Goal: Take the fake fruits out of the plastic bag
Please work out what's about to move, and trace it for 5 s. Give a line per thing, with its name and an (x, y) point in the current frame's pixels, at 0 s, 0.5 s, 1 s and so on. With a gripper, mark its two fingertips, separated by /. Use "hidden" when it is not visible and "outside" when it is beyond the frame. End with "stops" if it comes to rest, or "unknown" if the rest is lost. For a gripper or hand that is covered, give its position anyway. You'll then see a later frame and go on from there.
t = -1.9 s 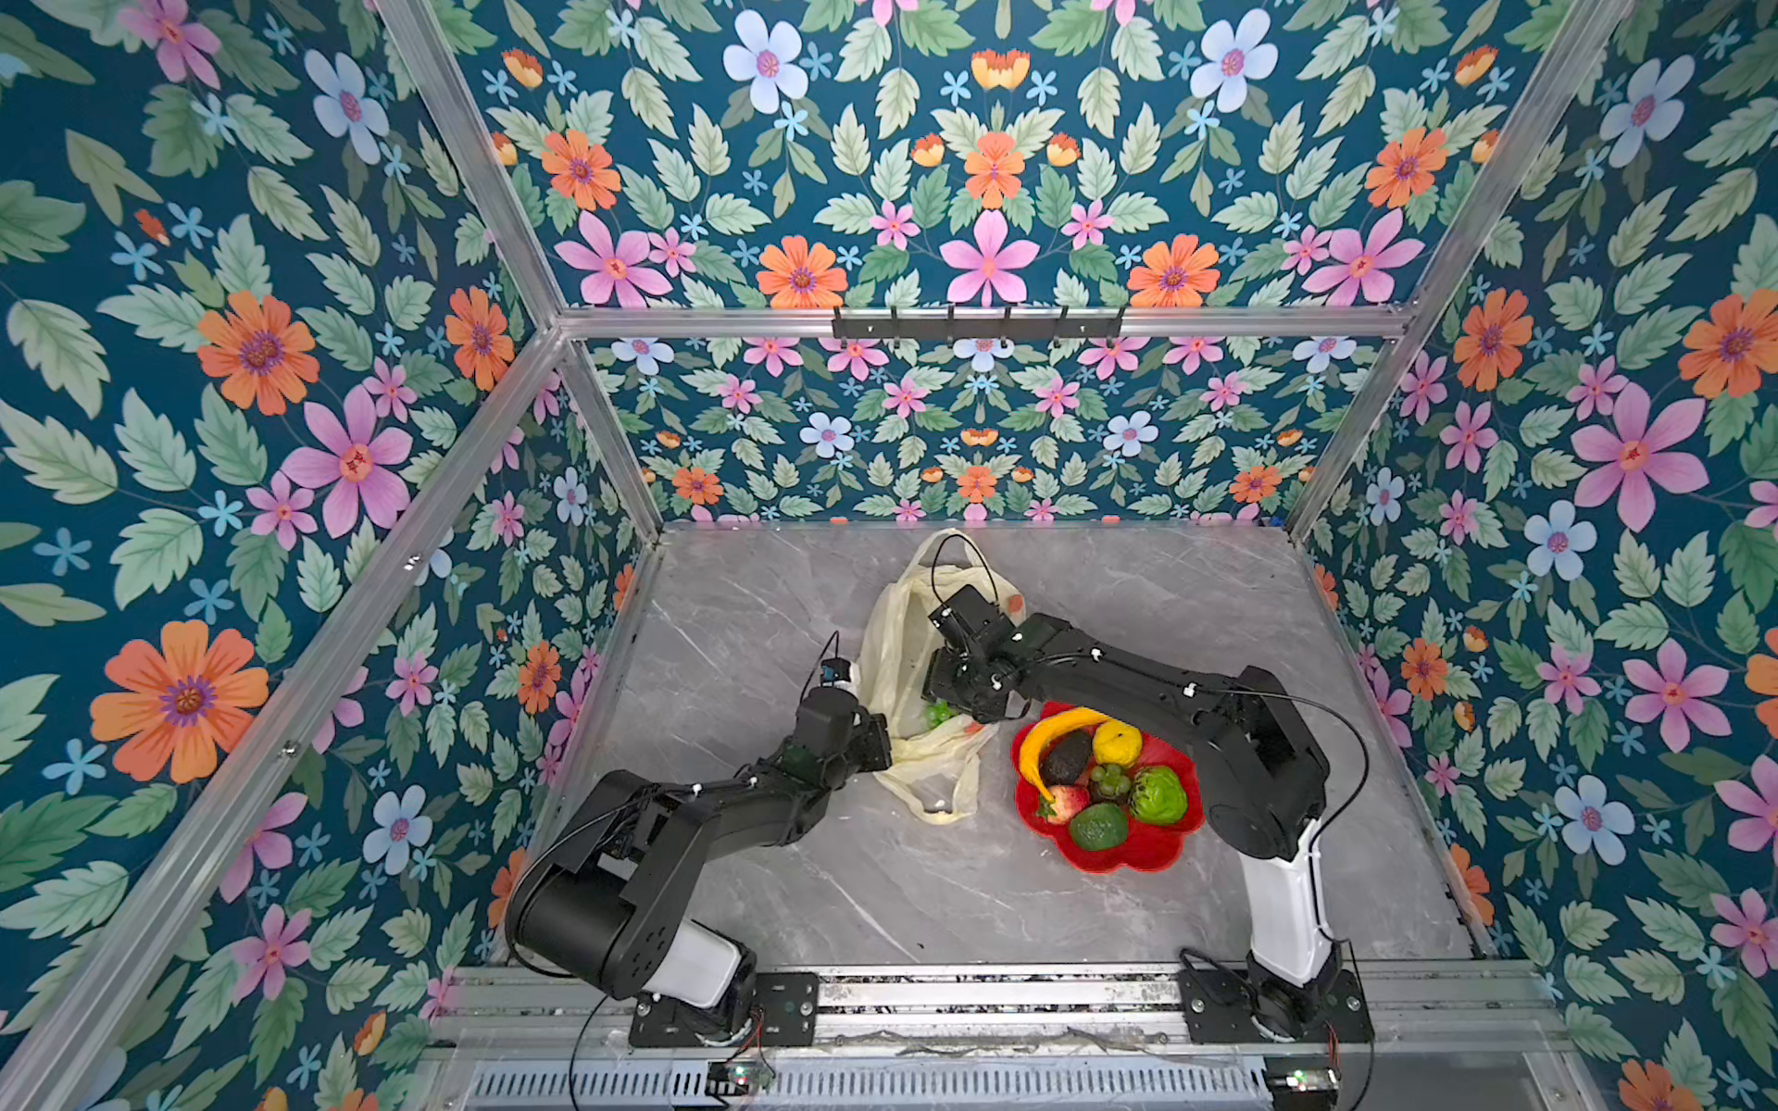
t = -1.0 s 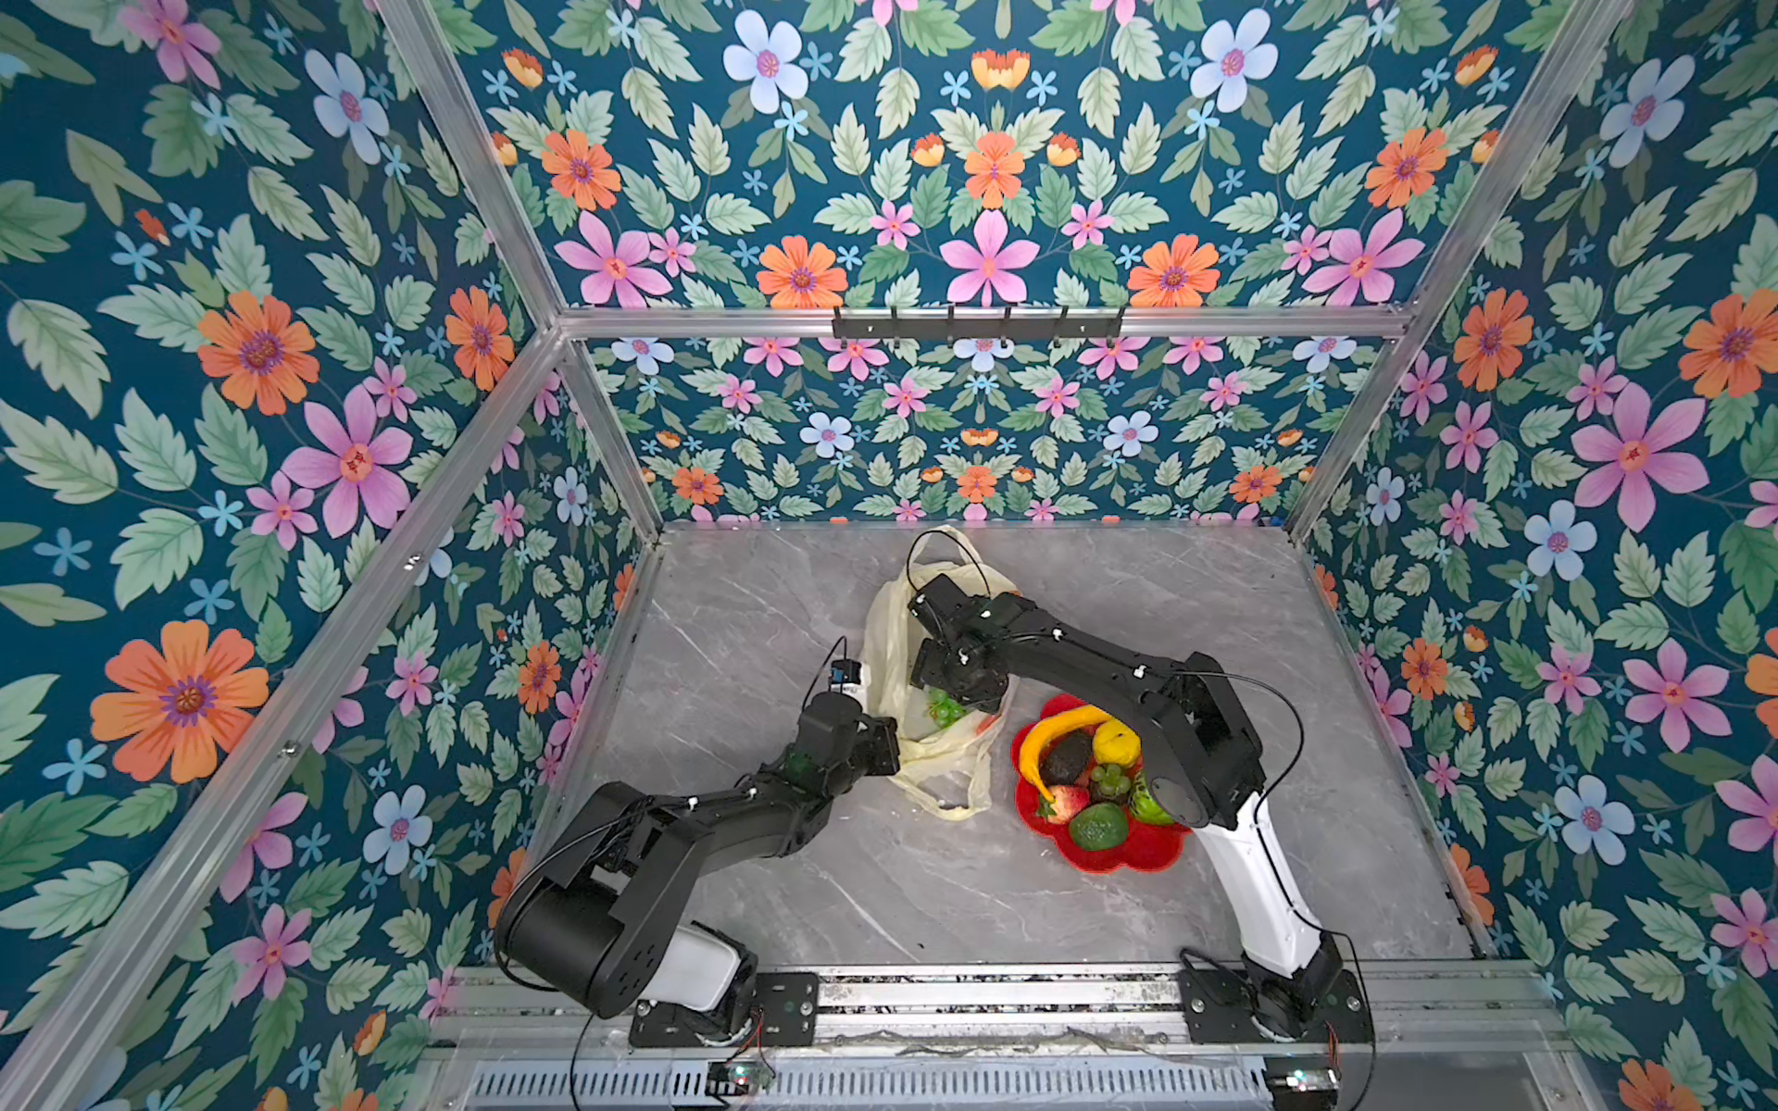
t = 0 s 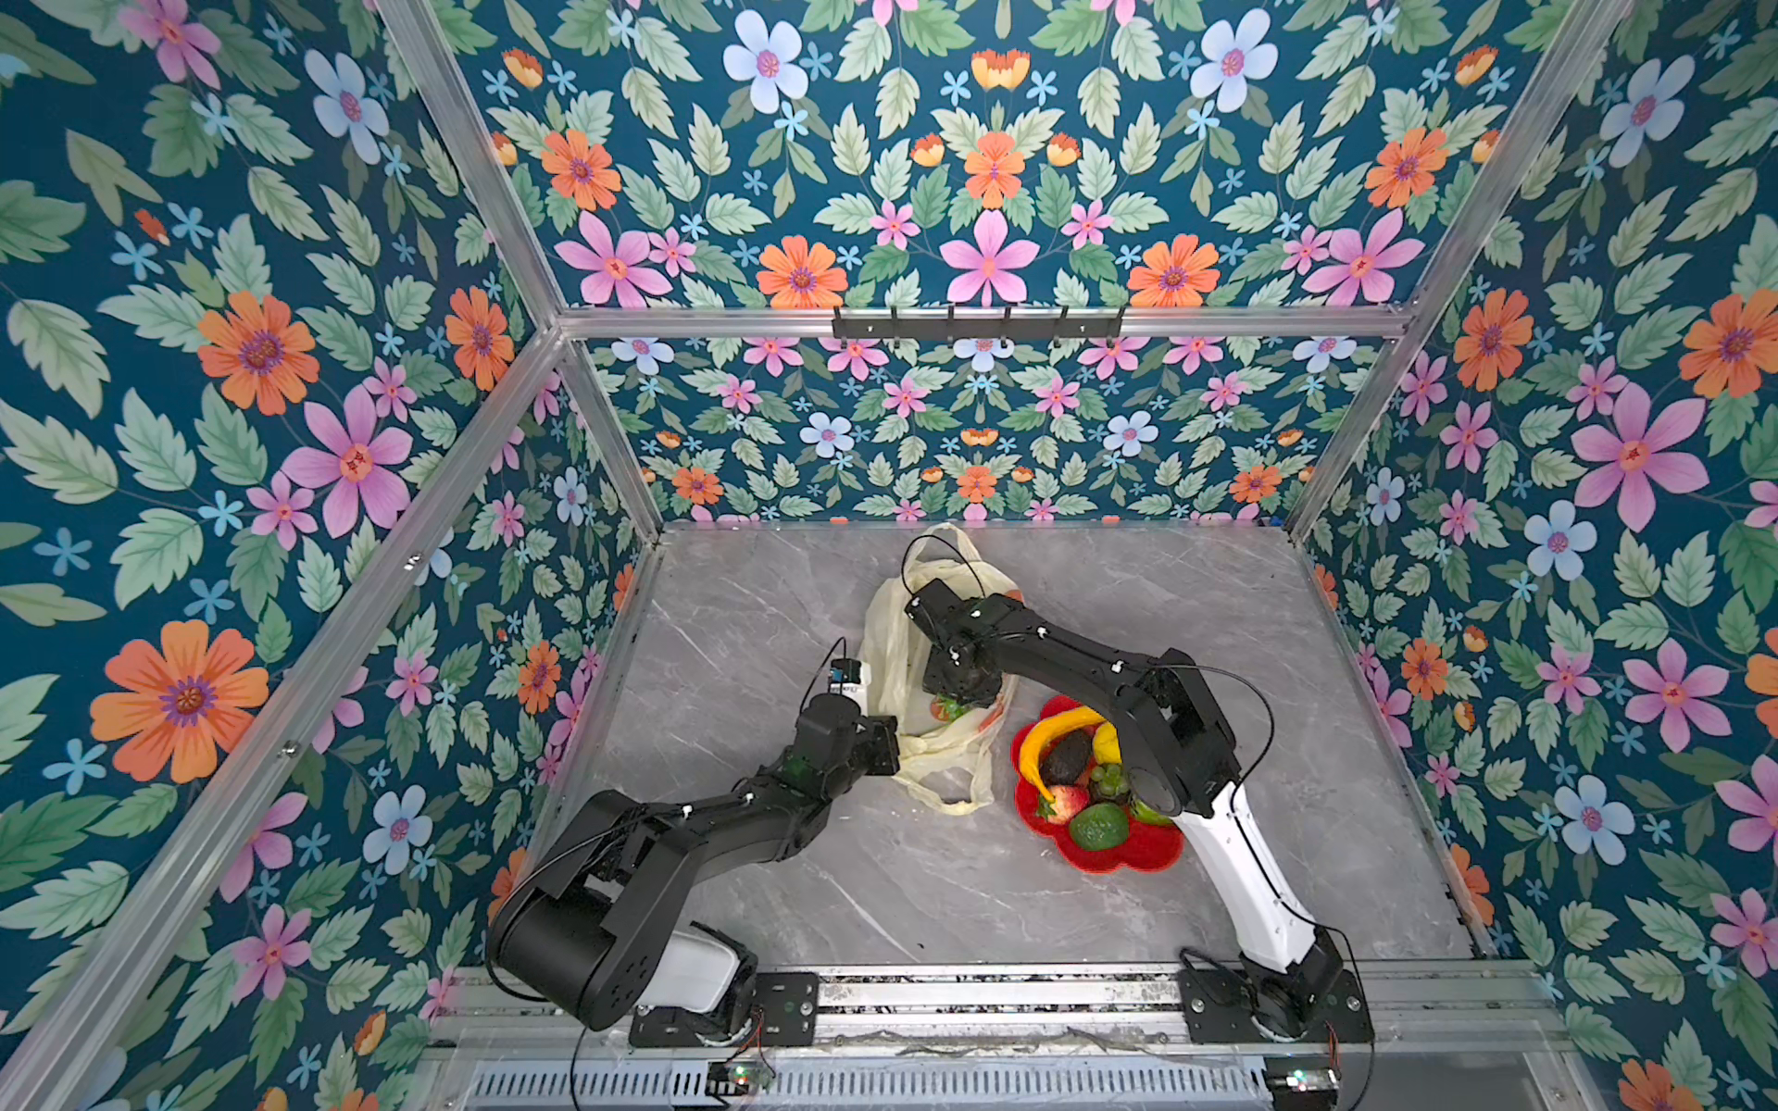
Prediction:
green grape bunch: (947, 692) (944, 692) (942, 689) (931, 678) (928, 669) (961, 675) (1064, 708) (1147, 725) (1158, 739) stops
robot's right gripper: (939, 686)/(970, 694) (928, 679)/(954, 686) (930, 674)/(951, 680) (926, 665)/(945, 671) (929, 657)/(948, 663) (966, 663)/(984, 669) (1072, 680)/(1088, 688) (1160, 701)/(1177, 713) (1182, 736)/(1199, 747) stops

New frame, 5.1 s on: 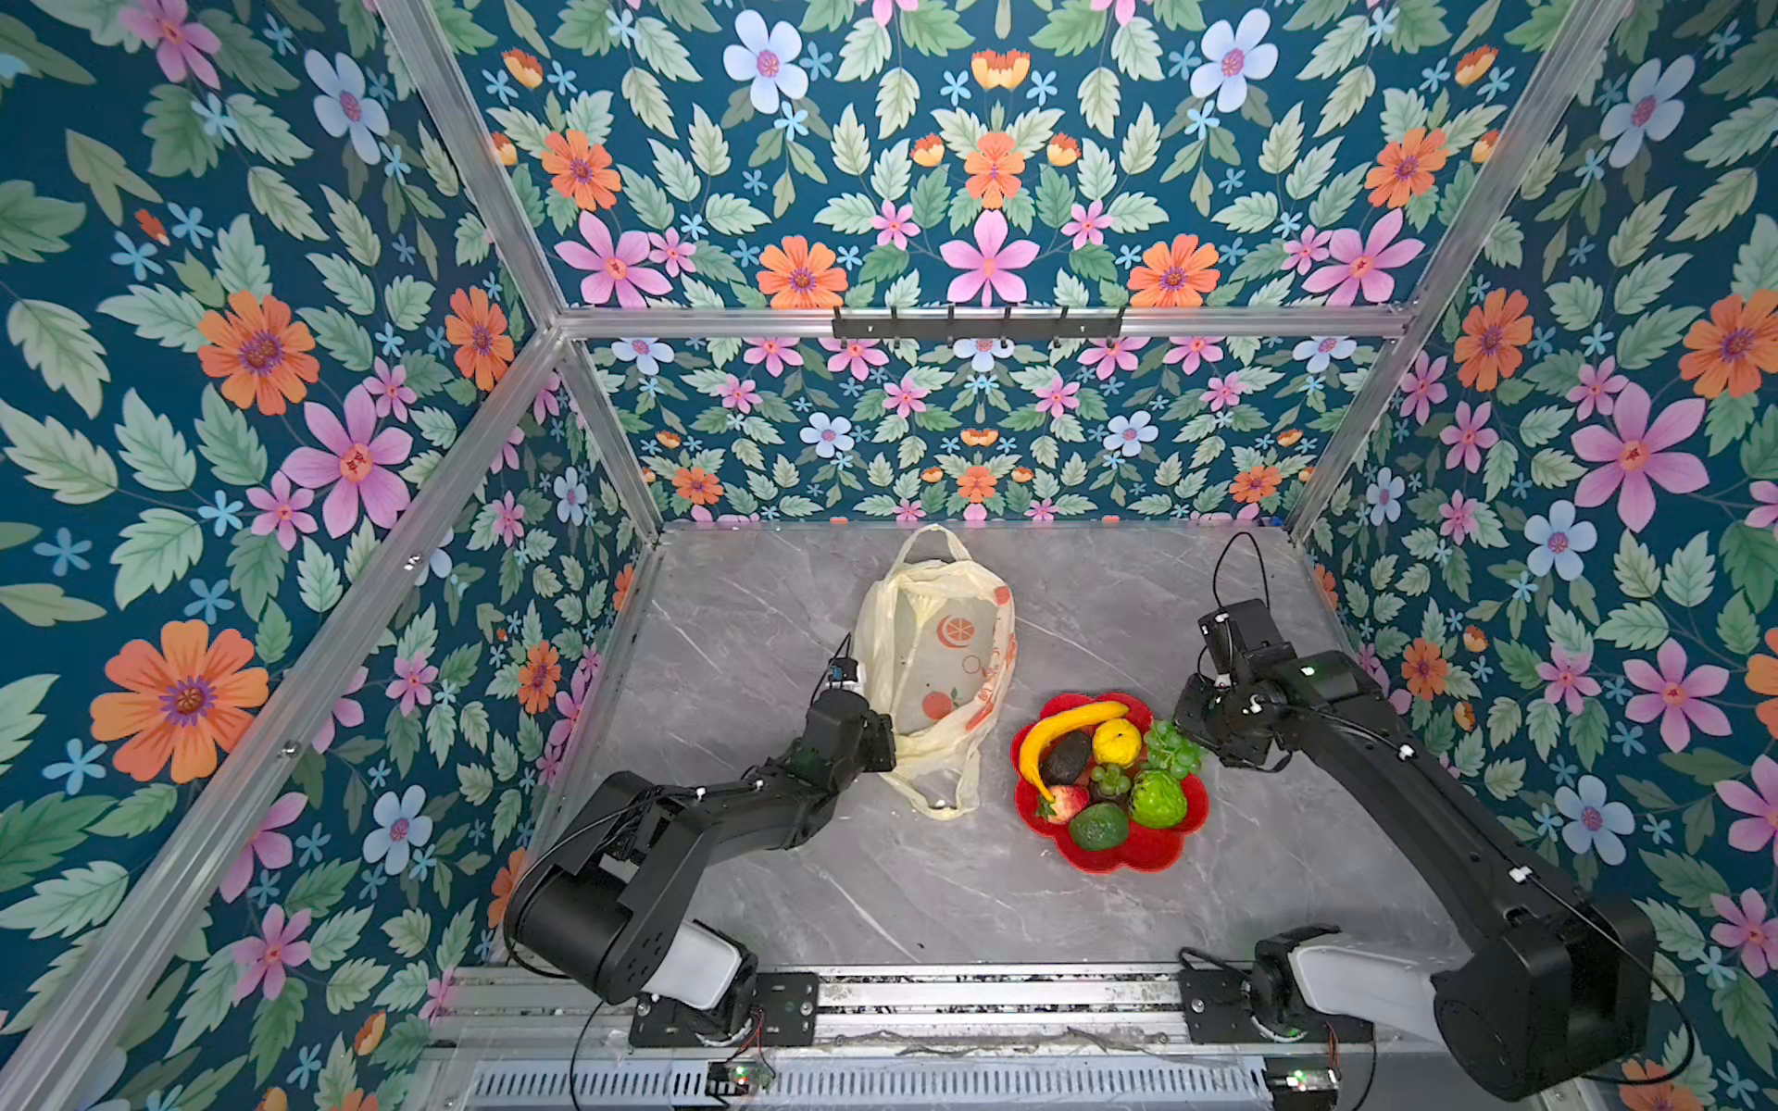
green grape bunch: (1170, 747) (1145, 750) (1131, 763) (1127, 764) (1133, 759) (1133, 758) (1133, 758) (1129, 757) (1095, 747) (1038, 730) (1014, 728)
pale yellow plastic bag: (933, 667) (933, 667) (933, 667) (943, 654) (968, 624) (994, 593) (1001, 579) stops
red scalloped bowl: (1108, 783) (1108, 783) (1108, 783) (1108, 783) (1108, 783) (1108, 783) (1108, 783) (1104, 782) (1070, 773) (1019, 758) (995, 755)
robot's left gripper: (881, 721)/(881, 721) (880, 721)/(881, 721) (880, 721)/(880, 721) (879, 718)/(879, 718) (904, 658)/(904, 658) (942, 605)/(942, 606) (934, 580)/(952, 597) (882, 560)/(927, 575) (808, 627)/(860, 621) (777, 687)/(832, 675) (762, 688)/(822, 672)
robot's right gripper: (1179, 726)/(1199, 736) (1127, 722)/(1162, 732) (1096, 748)/(1145, 760) (1096, 756)/(1154, 771) (1160, 734)/(1221, 761) (1199, 748)/(1236, 800) (1191, 745)/(1214, 800) (1174, 738)/(1194, 793) (1136, 723)/(1159, 774) (1069, 702)/(1097, 748) (1049, 690)/(1081, 738)

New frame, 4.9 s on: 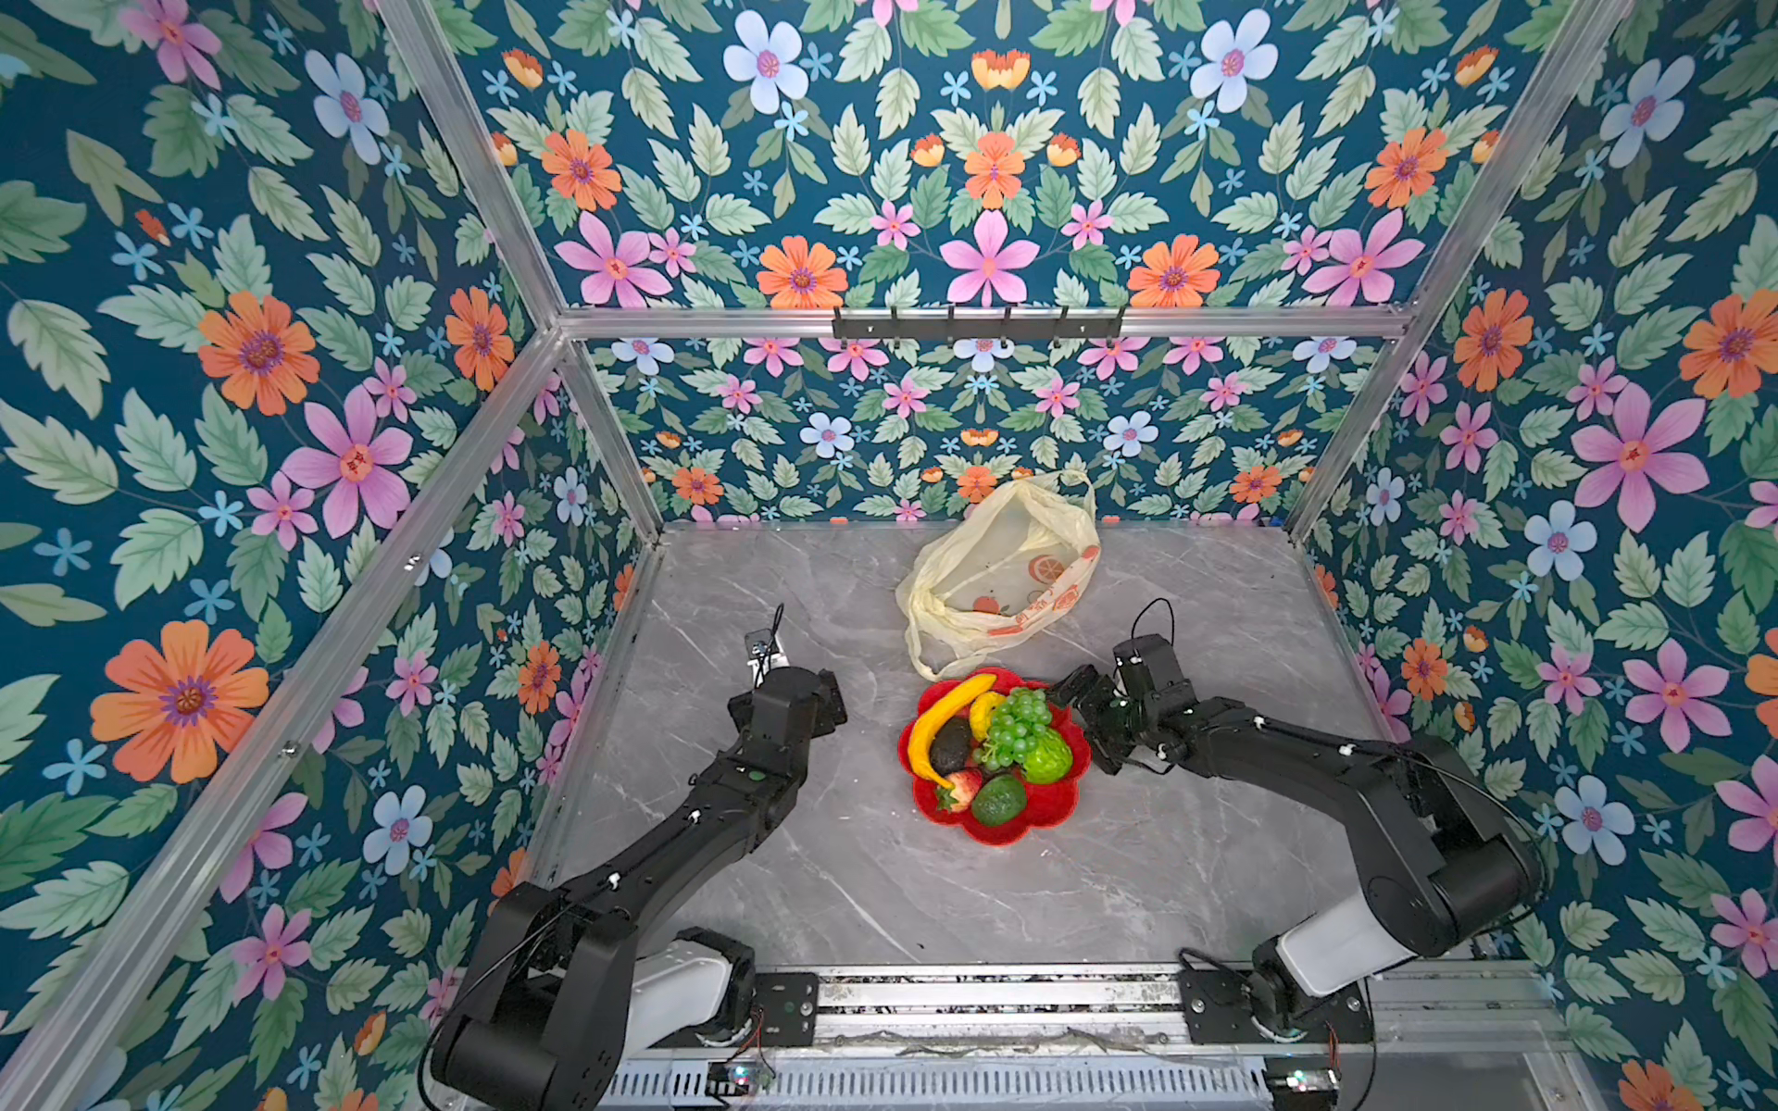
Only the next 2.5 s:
robot's left gripper: (763, 690)/(823, 675) (748, 674)/(816, 654) (671, 690)/(739, 658) (670, 701)/(739, 677) (698, 679)/(768, 666) (683, 682)/(751, 666)
robot's right gripper: (1045, 694)/(1075, 741) (1118, 673)/(1154, 722) (1180, 677)/(1248, 701) (1168, 686)/(1237, 687) stops

